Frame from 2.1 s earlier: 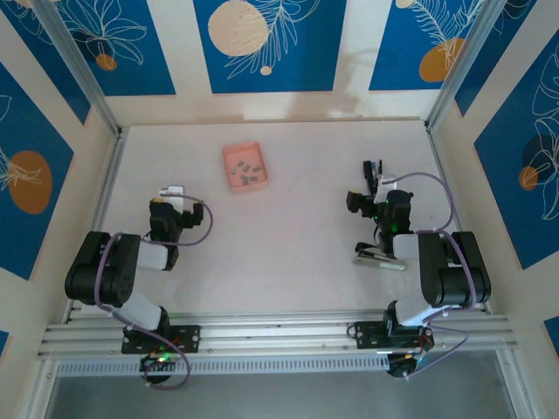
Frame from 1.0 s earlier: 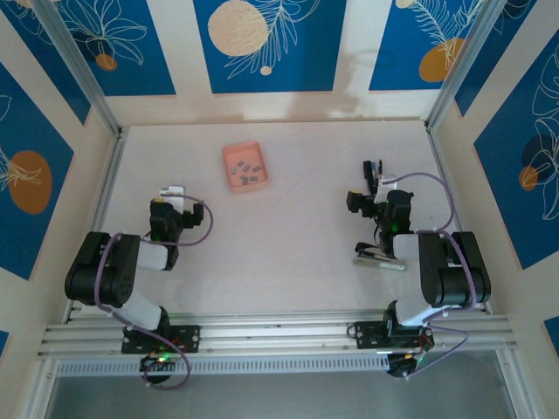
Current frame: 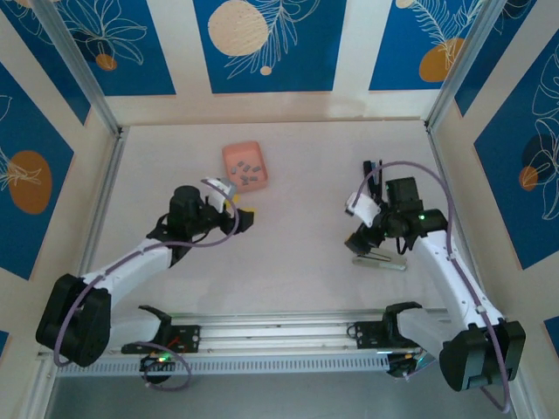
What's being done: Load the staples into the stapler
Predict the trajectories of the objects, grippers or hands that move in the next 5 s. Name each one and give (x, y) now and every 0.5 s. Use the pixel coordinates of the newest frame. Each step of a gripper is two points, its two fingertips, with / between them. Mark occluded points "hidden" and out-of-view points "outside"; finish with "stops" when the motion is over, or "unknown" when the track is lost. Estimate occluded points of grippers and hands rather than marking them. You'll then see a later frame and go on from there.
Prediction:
pale green stapler: (380, 258) (380, 258) (380, 258) (380, 257) (369, 249) (331, 234) (293, 234) (291, 230) (288, 225) (287, 221) (287, 220)
robot's left gripper: (239, 198)/(255, 210) (250, 212)/(264, 224) (259, 215)/(272, 227) (262, 214)/(274, 226) (261, 210)/(273, 222) (259, 204)/(272, 214) (263, 212)/(277, 217) (265, 208)/(278, 211) (254, 204)/(269, 206) (266, 210)/(279, 212) (272, 210)/(284, 211)
robot's right gripper: (349, 238)/(366, 212) (371, 269)/(374, 239) (372, 264)/(373, 239) (373, 264)/(374, 247) (368, 248)/(372, 236) (315, 232)/(320, 221) (282, 232)/(288, 222) (277, 226)/(285, 217) (278, 221)/(286, 213) (277, 217)/(285, 209) (277, 216)/(285, 208)

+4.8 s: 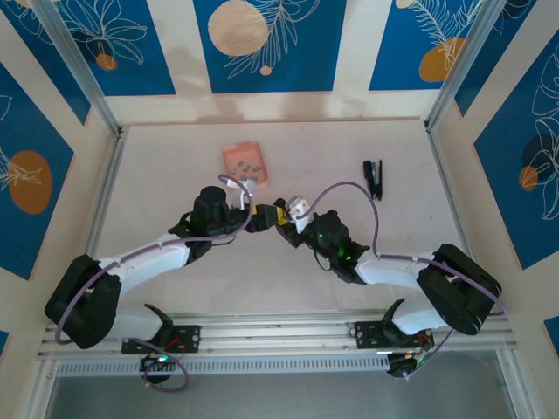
pale green stapler: (287, 220) (287, 220) (287, 220) (287, 219) (282, 229) (281, 234) (281, 237) (282, 240) (283, 240) (285, 240) (287, 241)
robot's left gripper: (270, 210)/(282, 212) (275, 209)/(286, 211) (280, 210)/(286, 212) (278, 209)/(284, 214) (275, 221)/(278, 230) (277, 227)/(278, 238) (278, 229)/(279, 241) (280, 236)/(280, 248) (281, 236)/(281, 248) (281, 234)/(281, 248) (278, 232)/(278, 252)
robot's right gripper: (277, 216)/(285, 208) (277, 216)/(285, 208) (277, 216)/(285, 208) (279, 219)/(293, 203) (303, 226)/(315, 208) (292, 229)/(304, 210) (281, 230)/(294, 214) (294, 248)/(295, 222) (286, 249)/(285, 232) (288, 243)/(287, 233) (290, 244)/(290, 234)

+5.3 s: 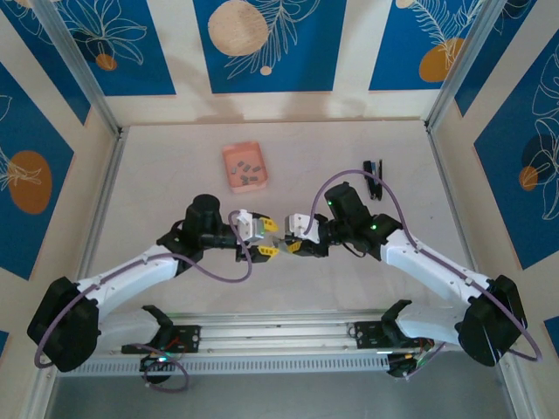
pale green stapler: (289, 242) (292, 241) (296, 240) (298, 240) (299, 241) (299, 234) (297, 222) (298, 214) (301, 213) (303, 221) (303, 227)
robot's left gripper: (279, 231)/(279, 250) (279, 234)/(279, 247) (283, 232)/(283, 241) (285, 232)/(285, 241) (273, 242)/(274, 248) (272, 243)/(273, 249) (283, 231)/(285, 240) (291, 224)/(294, 234) (290, 218)/(294, 234) (287, 220)/(291, 237) (293, 224)/(296, 239)
robot's right gripper: (289, 246)/(289, 237) (289, 246)/(289, 236) (296, 241)/(296, 230) (298, 240)/(298, 230) (301, 234)/(302, 225) (304, 220)/(305, 210) (303, 203)/(305, 193) (301, 189)/(303, 181) (307, 188)/(310, 181) (307, 202)/(309, 194) (304, 206)/(305, 197)

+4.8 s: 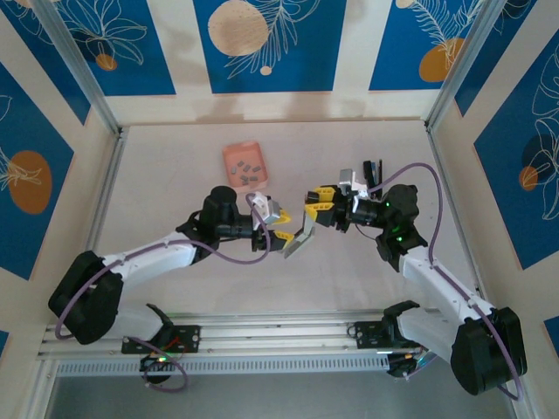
pale green stapler: (304, 227) (301, 227) (300, 227) (300, 226) (303, 223) (304, 219) (303, 216) (302, 213) (308, 218) (311, 224) (312, 226)
robot's left gripper: (291, 221)/(294, 237) (296, 224)/(298, 239) (299, 223)/(300, 237) (302, 226)/(302, 236) (302, 225)/(303, 229) (305, 212)/(307, 215) (305, 196)/(309, 196) (301, 210)/(305, 209) (305, 219)/(309, 218) (311, 224)/(315, 224) (309, 223)/(321, 222)
robot's right gripper: (306, 205)/(307, 196) (302, 206)/(303, 197) (300, 207)/(301, 198) (299, 206)/(300, 197) (301, 201)/(303, 192) (311, 197)/(321, 181) (336, 180)/(353, 175) (352, 188)/(369, 192) (354, 193)/(370, 197) stops

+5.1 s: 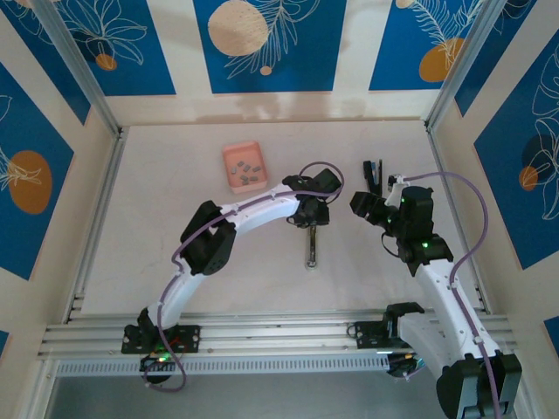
black stapler: (373, 179) (373, 179) (373, 179) (373, 180) (374, 181) (346, 173) (315, 190) (307, 196) (305, 197) (300, 201) (296, 205)
robot's left gripper: (309, 223)/(321, 222) (290, 214)/(306, 212) (258, 215)/(272, 211) (254, 210)/(267, 207) (255, 206)/(269, 204) (268, 182)/(281, 181) (286, 176)/(296, 178) (295, 181)/(304, 186) (298, 187)/(306, 191) (301, 188)/(305, 190) (292, 201)/(295, 206)
robot's right gripper: (355, 196)/(371, 201) (354, 190)/(371, 195) (362, 179)/(384, 181) (364, 178)/(382, 177) (367, 182)/(378, 181) (342, 176)/(353, 172) (306, 203)/(314, 196) (300, 203)/(308, 197) (298, 205)/(306, 199) (295, 205)/(306, 197) (315, 191)/(329, 184)

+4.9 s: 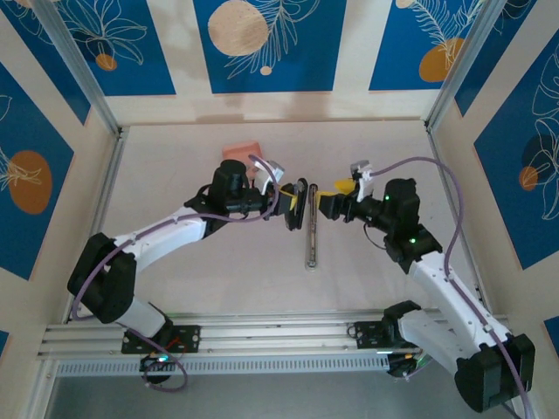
black stapler: (296, 204) (293, 210) (290, 215) (290, 218) (291, 216) (290, 208) (290, 208) (291, 209) (293, 209) (294, 209) (313, 216)
robot's left gripper: (292, 195)/(296, 199) (289, 208)/(291, 215) (288, 210)/(290, 217) (287, 211)/(289, 218) (285, 207)/(287, 213) (287, 182)/(290, 189) (286, 183)/(289, 190) (290, 186)/(292, 194) (292, 187)/(293, 195) (292, 185)/(293, 194) (274, 169)/(289, 195)
robot's right gripper: (317, 194)/(333, 184) (305, 199)/(317, 197) (301, 206)/(307, 205) (306, 206)/(309, 206) (322, 213)/(326, 216) (326, 217)/(333, 221) (313, 217)/(322, 206) (298, 221)/(301, 202) (291, 222)/(291, 206) (291, 218)/(290, 211) (306, 219)/(308, 215)

